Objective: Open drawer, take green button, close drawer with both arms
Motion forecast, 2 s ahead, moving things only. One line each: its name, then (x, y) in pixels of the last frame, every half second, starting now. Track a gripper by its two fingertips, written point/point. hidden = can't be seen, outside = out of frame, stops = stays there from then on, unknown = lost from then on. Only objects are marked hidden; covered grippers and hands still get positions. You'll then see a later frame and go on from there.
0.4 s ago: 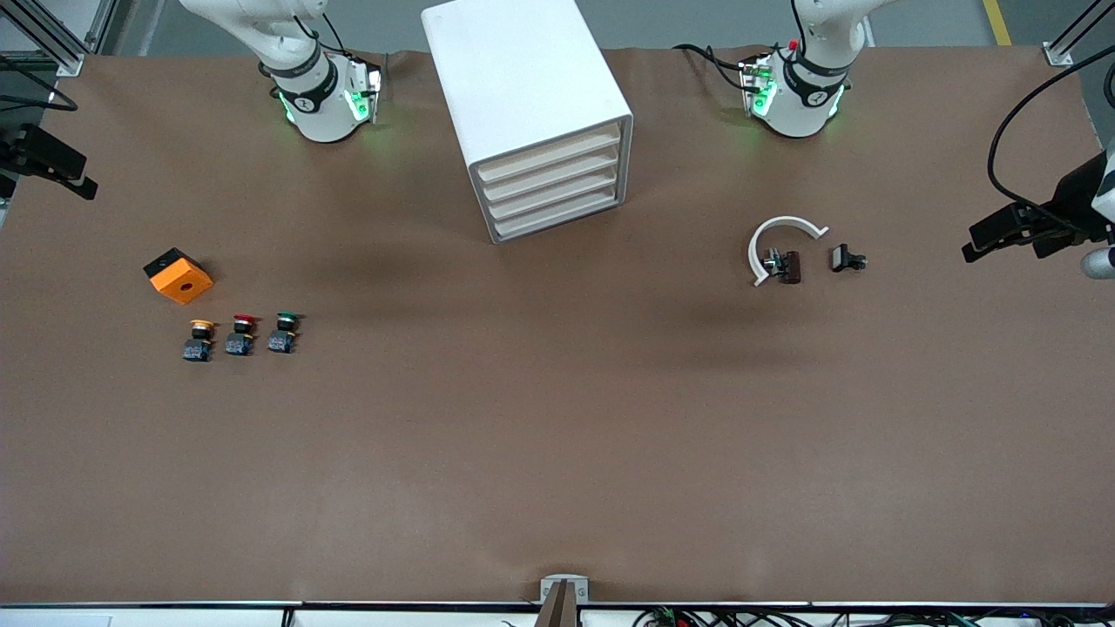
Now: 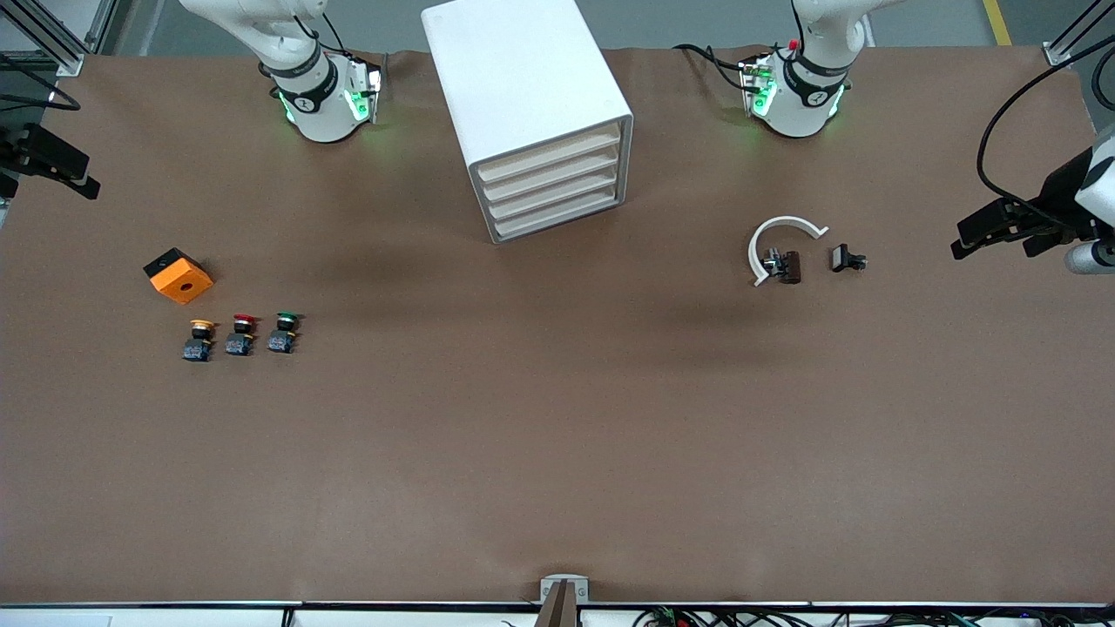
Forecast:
robot's left gripper: (957, 254)/(1023, 251) (944, 254)/(1011, 253) (939, 255)/(1007, 255) (950, 247)/(1019, 246) (964, 226)/(1037, 226)

